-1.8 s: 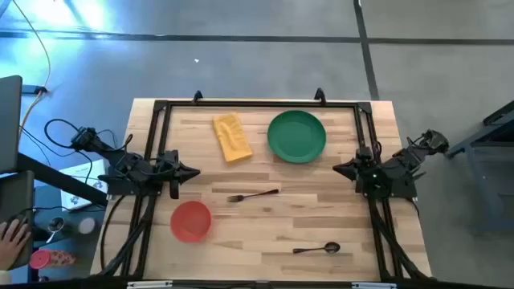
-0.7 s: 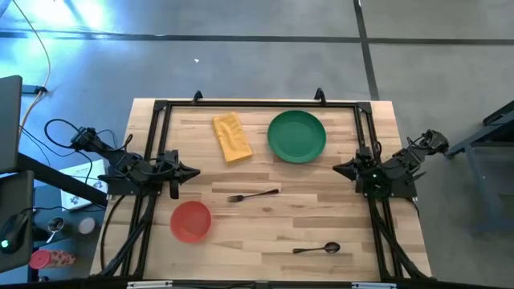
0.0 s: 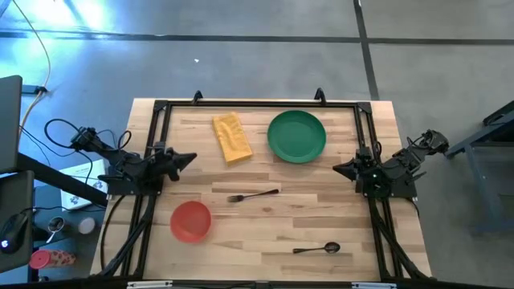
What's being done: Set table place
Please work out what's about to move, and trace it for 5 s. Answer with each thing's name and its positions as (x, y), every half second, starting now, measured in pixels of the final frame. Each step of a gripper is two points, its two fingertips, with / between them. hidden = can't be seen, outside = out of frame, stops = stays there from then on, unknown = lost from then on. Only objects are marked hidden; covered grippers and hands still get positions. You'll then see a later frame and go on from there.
dark metal fork: (252, 195) (252, 195) (252, 195) (253, 200) (256, 208) (258, 216) (261, 220) stops
green plate: (296, 136) (296, 136) (296, 136) (296, 136) (296, 136) (296, 136) (296, 136) (296, 136) (296, 136) (295, 138) (285, 139)
robot's left gripper: (197, 154)/(197, 154) (198, 155)/(198, 155) (237, 166)/(237, 166) (262, 180)/(262, 180) (251, 191)/(251, 191) (254, 218)/(254, 218) (256, 211)/(256, 211) (234, 153)/(234, 153) (219, 135)/(223, 138) stops
robot's right gripper: (332, 168)/(332, 168) (334, 155)/(334, 155) (340, 143)/(340, 143) (353, 127)/(353, 127) (338, 124)/(338, 124) (341, 118)/(341, 118) (339, 119)/(339, 119) (340, 134)/(341, 133) (323, 134)/(331, 131) (317, 136)/(324, 133) (306, 132)/(307, 132)

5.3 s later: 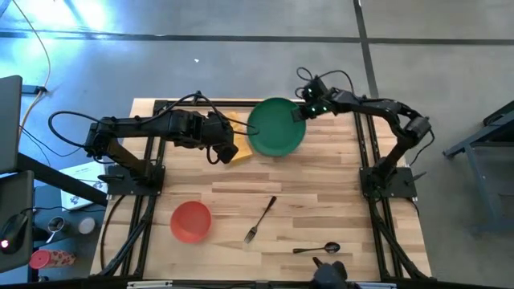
green plate: (276, 127) (277, 133) (279, 137) (279, 137) (279, 137) (279, 137) (279, 137) (279, 137) (279, 137) (277, 137) (272, 137)
folded yellow napkin: (232, 137) (232, 137) (232, 137) (232, 137) (232, 137) (232, 137) (231, 138) (217, 141) stops
robot's left gripper: (219, 134)/(225, 139) (219, 135)/(225, 140) (218, 135)/(224, 140) (238, 137)/(240, 140) (236, 160)/(236, 160) (237, 155)/(237, 155) (236, 159)/(236, 159) (214, 164)/(214, 164) (225, 145)/(225, 145) (212, 131)/(212, 131) (202, 142)/(202, 142)
robot's right gripper: (298, 116)/(298, 116) (298, 122)/(298, 122) (297, 123)/(301, 121) (304, 109)/(308, 107) (339, 95)/(340, 95) (339, 98)/(339, 98) (336, 100)/(336, 100) (336, 99)/(336, 99) (333, 121)/(333, 121) (312, 141)/(312, 141) (304, 136)/(304, 136)

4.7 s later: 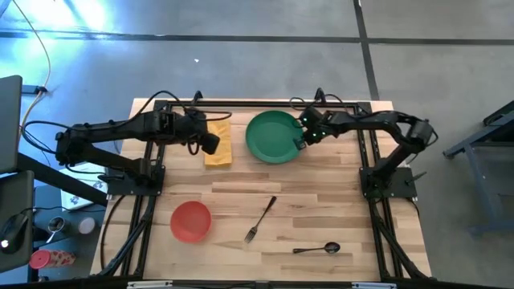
red bowl: (191, 222) (191, 222) (191, 222) (199, 213) (206, 204) (216, 172) (230, 129) (239, 122) (239, 122) (239, 122) (253, 129)
robot's left gripper: (208, 133)/(208, 133) (196, 163)/(196, 163) (185, 196)/(187, 206) (181, 200)/(184, 211) (190, 202)/(191, 203) (195, 152)/(195, 152) (218, 111)/(218, 111) (221, 110)/(221, 110) (222, 111)/(222, 111) (223, 112)/(223, 112) (229, 100)/(235, 106)
robot's right gripper: (304, 140)/(304, 140) (306, 129)/(306, 129) (312, 118)/(312, 118) (310, 124)/(310, 124) (309, 125)/(309, 125) (300, 117)/(300, 117) (272, 119)/(275, 115) (257, 116)/(262, 106) (258, 118)/(263, 108) (252, 115)/(254, 112) (259, 114)/(259, 114)

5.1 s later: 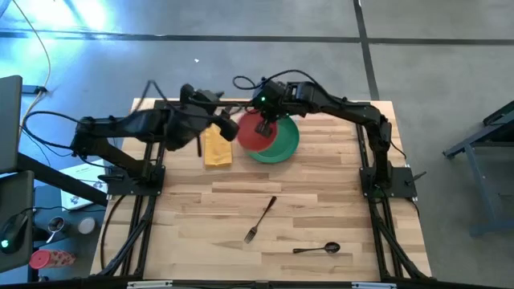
red bowl: (256, 131) (262, 132) (268, 133) stops
robot's left gripper: (225, 94)/(235, 102) (207, 109)/(217, 119) (209, 112)/(219, 123) (210, 114)/(219, 125) (210, 115)/(219, 126) (210, 115)/(219, 126) (209, 115)/(218, 127) (218, 131)/(226, 141) (251, 194)/(259, 202) (256, 202)/(264, 210) (256, 215)/(265, 222)
robot's right gripper: (263, 111)/(263, 111) (281, 95)/(281, 95) (276, 123)/(276, 123) (273, 126)/(273, 126) (274, 127)/(274, 127) (276, 127)/(276, 125) (280, 121)/(282, 116) (303, 129)/(306, 123) (327, 133)/(331, 127) stops

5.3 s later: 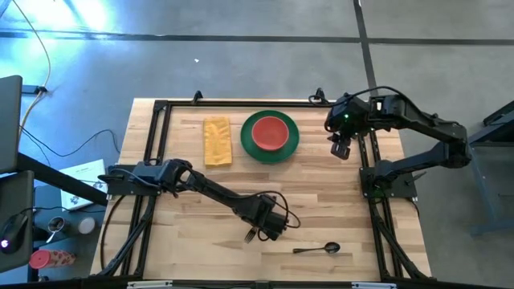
dark metal fork: (260, 220) (261, 208) (263, 189) (262, 191) (262, 192) (261, 192) (284, 165) (307, 139) (314, 132) (312, 138) (310, 144)
robot's left gripper: (256, 217)/(265, 224) (256, 218)/(256, 218) (258, 189)/(258, 189) (257, 191)/(257, 191) (257, 190)/(257, 190) (257, 190)/(257, 190) (257, 166)/(260, 176) (231, 110)/(239, 120) (210, 78)/(219, 86) stops
robot's right gripper: (328, 139)/(330, 132) (329, 137)/(331, 130) (310, 152)/(308, 145) (292, 178)/(291, 175) (285, 193)/(284, 191) (285, 195)/(285, 195) (284, 152)/(284, 152) (317, 136)/(317, 136) (312, 157)/(312, 157) (302, 161)/(302, 161) (302, 161)/(304, 161)

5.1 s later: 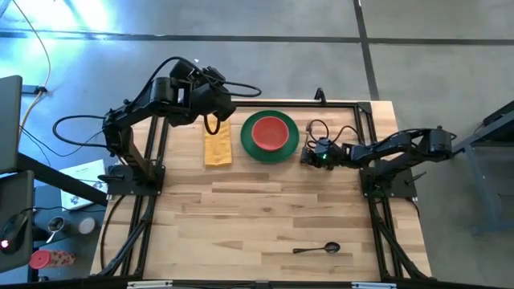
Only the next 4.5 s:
robot's left gripper: (209, 75)/(218, 84) (211, 77)/(219, 85) (211, 77)/(219, 86) (212, 78)/(220, 87) (212, 78)/(220, 87) (212, 79)/(220, 87) (212, 79)/(220, 87) (212, 79)/(220, 87) (228, 109)/(234, 119) (220, 108)/(227, 117)
robot's right gripper: (302, 161)/(304, 162) (300, 152)/(303, 153) (295, 162)/(295, 162) (300, 165)/(300, 165) (299, 158)/(299, 158) (298, 159)/(298, 159) (299, 162)/(299, 162) (300, 159)/(300, 159) (325, 153)/(325, 153) (340, 196)/(340, 196)

